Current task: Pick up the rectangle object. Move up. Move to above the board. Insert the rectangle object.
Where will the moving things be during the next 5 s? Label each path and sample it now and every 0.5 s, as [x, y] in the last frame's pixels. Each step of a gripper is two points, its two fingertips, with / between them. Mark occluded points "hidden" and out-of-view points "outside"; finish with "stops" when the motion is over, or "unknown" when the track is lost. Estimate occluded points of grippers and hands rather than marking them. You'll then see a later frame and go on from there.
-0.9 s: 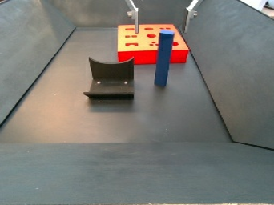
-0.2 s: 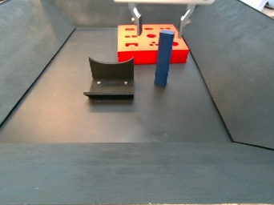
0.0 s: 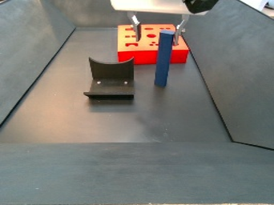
blue rectangular peg: [164, 58] [163, 57] [163, 56] [163, 49] [164, 41] [162, 32] [154, 21] [153, 12] [152, 4] hidden [144, 2]
gripper: [140, 39]/[173, 43] [153, 44]/[173, 46] [156, 44]/[170, 45] [156, 42]/[170, 43] [155, 35]/[170, 37] [155, 17]/[171, 18] outside outside outside outside outside

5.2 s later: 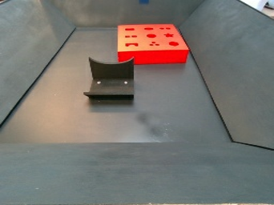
blue rectangular peg: [144, 2] [135, 7] [132, 10] [129, 12] [128, 13] [128, 14] [128, 14] [129, 14] [130, 14] [131, 15] [132, 16]
gripper: outside outside outside outside outside outside outside outside outside outside [126, 2]/[136, 1]

